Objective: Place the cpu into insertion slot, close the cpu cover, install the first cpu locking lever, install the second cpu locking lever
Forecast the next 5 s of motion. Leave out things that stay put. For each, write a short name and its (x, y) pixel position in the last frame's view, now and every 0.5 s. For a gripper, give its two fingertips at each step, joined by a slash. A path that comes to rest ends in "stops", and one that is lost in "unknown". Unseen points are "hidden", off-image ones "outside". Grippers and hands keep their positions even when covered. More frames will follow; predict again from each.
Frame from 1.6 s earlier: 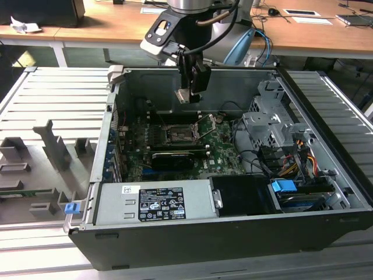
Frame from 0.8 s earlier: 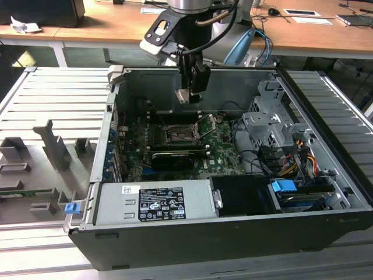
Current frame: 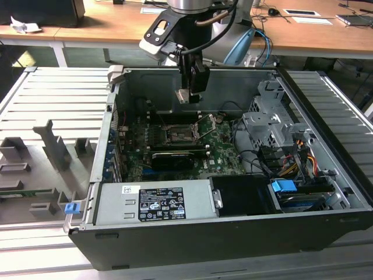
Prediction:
square silver CPU: (186, 96) (186, 96) (186, 96) (186, 98) (186, 101) (186, 105) (186, 109) (186, 113) (185, 116) (184, 119) (183, 122)
gripper: (193, 105)/(187, 93) (193, 106)/(187, 93) (193, 106)/(187, 93) (192, 108)/(187, 95) (192, 112)/(187, 99) (191, 116)/(187, 103) (191, 119)/(186, 107) (190, 124)/(186, 111) (189, 127)/(186, 114) (189, 130)/(186, 117) (188, 132)/(185, 119)

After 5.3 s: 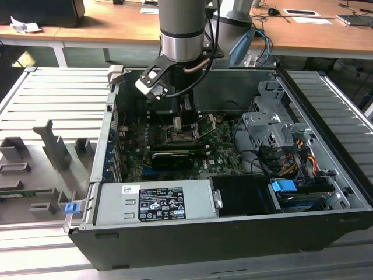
square silver CPU: (182, 124) (182, 126) (181, 128) (181, 129) (181, 130) stops
gripper: (186, 134)/(184, 121) (186, 136)/(183, 124) (185, 136)/(182, 124) (184, 139)/(182, 126) (183, 140)/(181, 128) (182, 141)/(180, 129) stops

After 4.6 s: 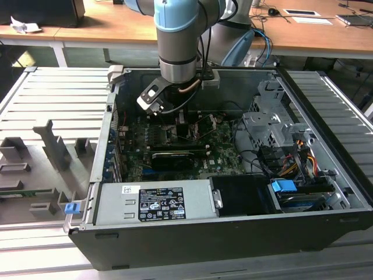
gripper: (182, 143)/(181, 131) (182, 144)/(180, 130) (182, 143)/(180, 129) (182, 141)/(181, 130) (182, 137)/(181, 133) (182, 134)/(181, 134) (182, 133)/(182, 133) (182, 133)/(182, 133) (186, 133)/(186, 133) (186, 132)/(186, 131) (187, 125)/(187, 125)

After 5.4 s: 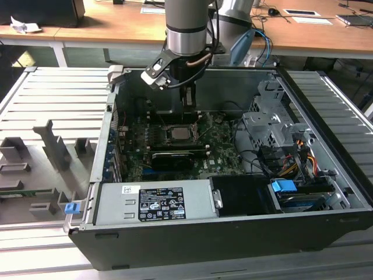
gripper: (187, 122)/(187, 122) (188, 119)/(188, 119) (196, 119)/(196, 118) (203, 118)/(203, 118) (208, 118)/(208, 118) (213, 119)/(213, 119) (216, 119)/(215, 119) (218, 120)/(218, 120) (218, 122)/(218, 122) (215, 123)/(215, 123) (211, 123)/(211, 123)

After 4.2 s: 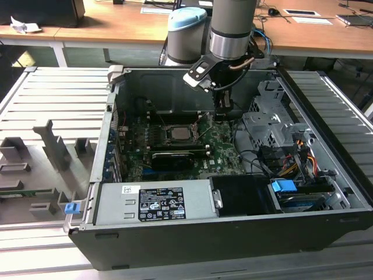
hinged metal CPU cover: (203, 126) (202, 126) (200, 125) (199, 125) (198, 125) stops
gripper: (218, 123)/(218, 123) (214, 123)/(213, 123) (210, 123)/(210, 123) (207, 123)/(207, 123) (206, 124)/(206, 123) stops

